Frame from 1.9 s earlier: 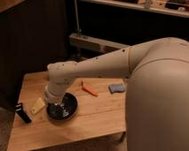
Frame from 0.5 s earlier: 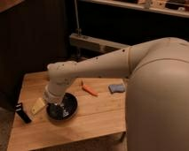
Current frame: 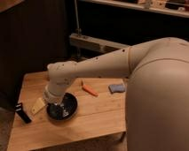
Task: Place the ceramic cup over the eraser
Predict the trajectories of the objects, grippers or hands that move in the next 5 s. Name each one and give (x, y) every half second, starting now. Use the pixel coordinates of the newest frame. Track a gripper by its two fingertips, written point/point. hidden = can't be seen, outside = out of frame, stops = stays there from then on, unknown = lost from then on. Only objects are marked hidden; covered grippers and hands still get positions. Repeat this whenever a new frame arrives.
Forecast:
robot's right gripper: (34, 113)/(55, 102) (35, 112)/(56, 102) (46, 102)/(65, 93) (65, 93)/(81, 88) (67, 88)/(82, 82) (59, 69)/(75, 62) (61, 61)/(76, 55) (56, 61)/(70, 54) (53, 62)/(67, 56) (50, 64)/(63, 57) (47, 67)/(59, 60)

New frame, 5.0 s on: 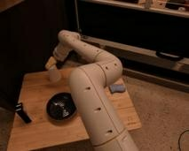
white ceramic cup: (54, 73) (54, 73) (54, 73) (54, 73) (54, 73) (54, 73) (54, 74) (53, 76) (43, 83) (33, 88) (24, 93)
robot's right gripper: (47, 67)/(59, 60) (46, 70)/(58, 61) (45, 72)/(56, 63) (44, 73)/(55, 65) (44, 73)/(55, 65) (48, 71)/(53, 68) (51, 70)/(52, 69) (51, 70)/(52, 69) (40, 77)/(41, 75) (25, 85)/(25, 83) (19, 87)/(19, 85)

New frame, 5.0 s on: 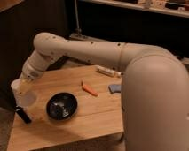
white ceramic cup: (24, 93) (20, 96) (17, 98) (14, 100) (12, 103) (14, 105) (14, 105) (15, 106) (15, 107) (17, 105) (22, 109)
robot's right gripper: (19, 87)/(19, 85) (14, 89)/(14, 87) (12, 91)/(12, 89) (8, 93)/(8, 91) (6, 96)/(6, 94) (7, 98)/(7, 96) (8, 99)/(8, 97) (8, 99)/(8, 97) (9, 104)/(8, 96) (10, 107)/(10, 93) (11, 109)/(11, 90)

